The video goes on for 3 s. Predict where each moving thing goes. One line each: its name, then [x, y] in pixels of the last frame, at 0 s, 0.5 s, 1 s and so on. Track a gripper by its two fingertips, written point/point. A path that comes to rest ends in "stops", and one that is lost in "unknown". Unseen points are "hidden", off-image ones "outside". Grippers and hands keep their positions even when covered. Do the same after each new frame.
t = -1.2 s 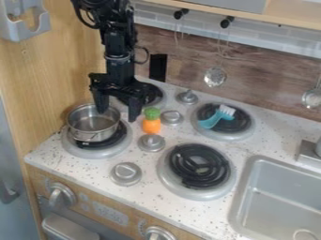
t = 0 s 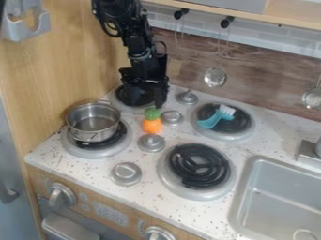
orange toy carrot with green top: [151, 121] [154, 122] [157, 123] [182, 122] [196, 143] [199, 154] [199, 154]
black robot gripper: [132, 102]/[159, 108] [140, 113]/[161, 121] [145, 121]/[163, 128] [168, 118]/[185, 126] [183, 139]/[198, 149] [181, 149]/[199, 163] [174, 135]/[196, 152]

